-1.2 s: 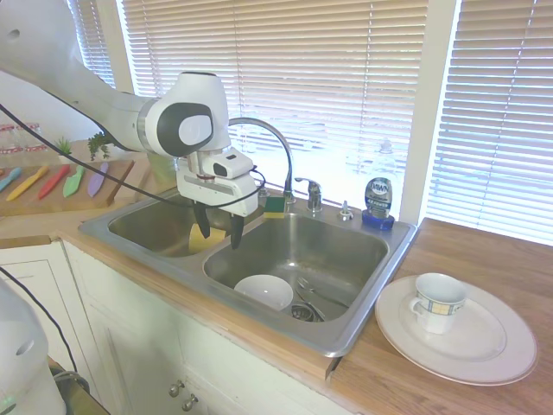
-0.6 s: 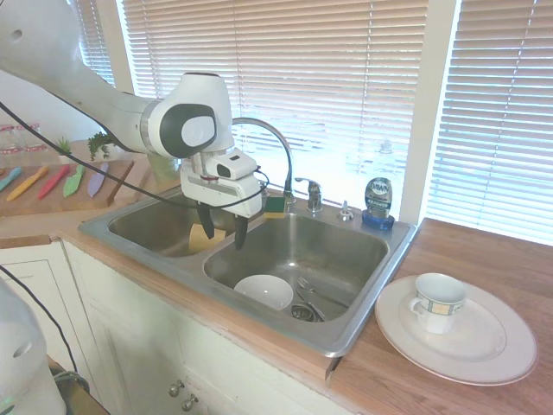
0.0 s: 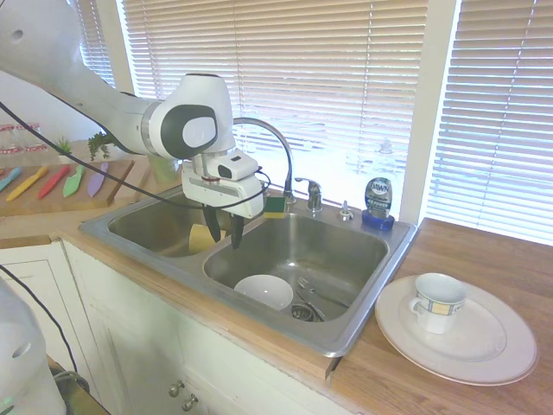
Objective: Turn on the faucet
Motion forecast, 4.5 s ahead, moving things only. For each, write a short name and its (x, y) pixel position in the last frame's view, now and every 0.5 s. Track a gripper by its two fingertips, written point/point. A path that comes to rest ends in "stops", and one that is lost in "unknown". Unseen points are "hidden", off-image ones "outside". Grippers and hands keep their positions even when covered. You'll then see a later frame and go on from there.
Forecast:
gripper: (239, 249)/(218, 240) (237, 246)/(227, 242) (261, 218)/(261, 218) (286, 203)/(286, 203) (297, 195)/(297, 195) (310, 184)/(310, 184) (309, 175)/(309, 175) (305, 181)/(305, 181) (282, 214)/(282, 214) (245, 228)/(245, 228)

